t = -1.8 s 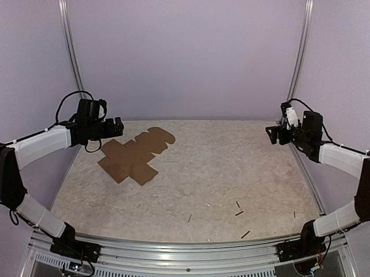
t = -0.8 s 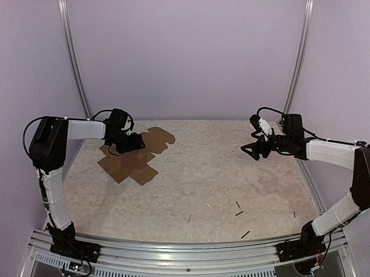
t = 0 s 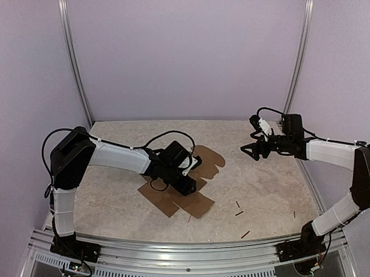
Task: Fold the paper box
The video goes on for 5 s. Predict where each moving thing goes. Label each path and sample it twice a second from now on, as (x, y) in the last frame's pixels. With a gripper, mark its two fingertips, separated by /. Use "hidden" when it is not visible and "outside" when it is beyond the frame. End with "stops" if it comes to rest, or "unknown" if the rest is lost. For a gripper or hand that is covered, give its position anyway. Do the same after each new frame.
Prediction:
brown cardboard box blank: (182, 180) (176, 194) (176, 194) (178, 194) (178, 194) (178, 194) (178, 193) (177, 191) (176, 186) (177, 181) (179, 177)
robot's left gripper: (183, 182)/(194, 191) (148, 149)/(163, 151) (131, 184)/(145, 176) (139, 182)/(149, 171) (144, 168)/(153, 156) (133, 183)/(146, 171) (129, 185)/(142, 174) (129, 184)/(142, 174) (130, 183)/(142, 172) (133, 180)/(143, 167) (132, 183)/(141, 169)
robot's right gripper: (242, 149)/(251, 136) (233, 156)/(242, 143) (217, 168)/(224, 156) (210, 183)/(217, 170) (211, 184)/(217, 172) (205, 181)/(210, 167) (203, 225)/(196, 206) (201, 229)/(194, 216) (194, 219)/(194, 218) (190, 207)/(190, 206) (190, 202)/(190, 201)

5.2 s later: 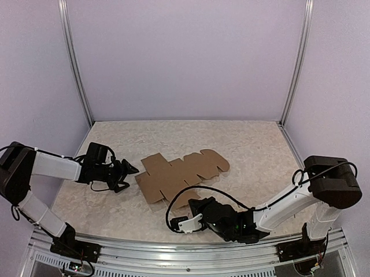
brown cardboard box blank: (179, 175) (178, 175) (180, 177) (189, 177) (199, 181) (200, 182) (200, 184) (198, 187) (198, 191) (198, 196) (197, 197)
robot's left gripper: (129, 185)/(138, 171) (142, 183)/(146, 174) (145, 172)/(146, 171) (158, 162)/(158, 162) (166, 163)/(167, 163) (167, 165)/(168, 165) (166, 164)/(166, 164) (164, 164)/(164, 164) (164, 170)/(164, 169) (162, 179)/(163, 178) (158, 180)/(161, 175)
robot's right gripper: (190, 201)/(190, 201) (188, 201)/(188, 200) (184, 219)/(181, 206) (203, 158)/(205, 143) (206, 160)/(205, 151) (203, 157)/(202, 151) (197, 157)/(196, 152) (192, 159)/(192, 158) (190, 176)/(189, 170) (188, 204)/(185, 190) (186, 210)/(182, 195)

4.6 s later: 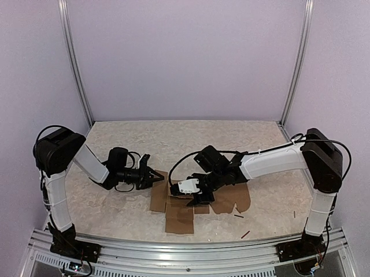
robot's left gripper: (162, 180)/(163, 177) (156, 180)/(160, 174) (158, 167)/(160, 165) (171, 188)/(171, 188) (173, 187)/(174, 186) (175, 185)/(176, 185) (172, 177)/(174, 176) (155, 171)/(161, 169) (154, 165)/(160, 168) (160, 163)/(165, 170) (167, 171)/(170, 177)
robot's right gripper: (188, 206)/(184, 191) (186, 210)/(182, 195) (185, 210)/(181, 195) (186, 211)/(182, 195) (194, 215)/(190, 198) (191, 208)/(188, 192) (190, 204)/(188, 188) (185, 184)/(185, 180) (185, 165)/(185, 164) (186, 173)/(186, 172) (187, 171)/(187, 170)

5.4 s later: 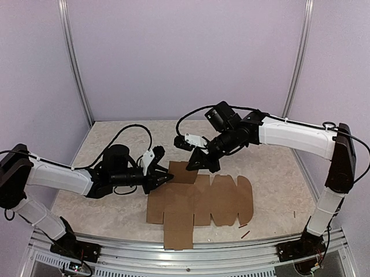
robot's left gripper: (171, 173)/(173, 177) (171, 176)/(172, 177) (167, 173)/(167, 173) (168, 177)/(169, 178) (168, 175)/(168, 175) (170, 177)/(170, 177) (170, 176)/(170, 176) (170, 176)/(170, 176) (170, 178)/(171, 179) (167, 175)/(170, 181) (143, 169)/(152, 176)
robot's right gripper: (187, 169)/(187, 169) (189, 167)/(189, 167) (186, 165)/(186, 163) (193, 177)/(192, 171) (199, 156)/(198, 140) (189, 150)/(191, 140) (187, 168)/(186, 158) (186, 177)/(185, 166) (184, 186)/(182, 177) (182, 182)/(182, 181) (186, 178)/(186, 177)

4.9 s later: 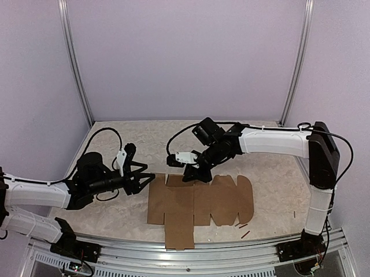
brown cardboard box blank: (197, 203) (196, 200) (197, 197) (199, 195) (200, 195) (202, 196) (203, 197) (204, 200) (204, 200) (205, 199) (207, 193)
robot's left gripper: (147, 166)/(154, 175) (147, 181)/(155, 185) (159, 186)/(159, 186) (160, 185)/(160, 185) (161, 184)/(161, 184) (163, 181)/(163, 181) (165, 186)/(165, 186) (164, 186)/(164, 186) (165, 186)/(165, 186) (165, 184)/(165, 184) (168, 177)/(168, 177)
robot's right gripper: (184, 180)/(184, 179) (188, 171)/(188, 170) (185, 171)/(185, 168) (182, 169)/(183, 167) (180, 166)/(181, 165) (189, 152)/(191, 141) (198, 167)/(201, 156) (199, 155)/(200, 153) (201, 160)/(202, 153) (195, 169)/(196, 167) (206, 150)/(207, 148)

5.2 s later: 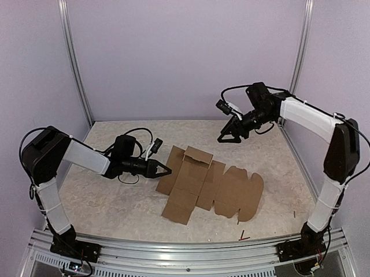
robot's left gripper: (170, 172)/(171, 172) (172, 173)/(174, 172) (149, 179)/(157, 175) (156, 202)/(165, 199) (157, 200)/(166, 197) (154, 193)/(164, 189) (158, 193)/(166, 187) (161, 184)/(161, 184) (168, 164)/(169, 164) (174, 166)/(174, 166) (170, 164)/(171, 165)
robot's right gripper: (218, 141)/(221, 134) (204, 197)/(202, 180) (199, 169)/(201, 154) (204, 155)/(209, 142) (203, 151)/(204, 149) (219, 152)/(219, 152) (219, 151)/(219, 151) (218, 155)/(223, 153) (217, 129)/(221, 114) (212, 152)/(211, 137) (211, 157)/(211, 156)

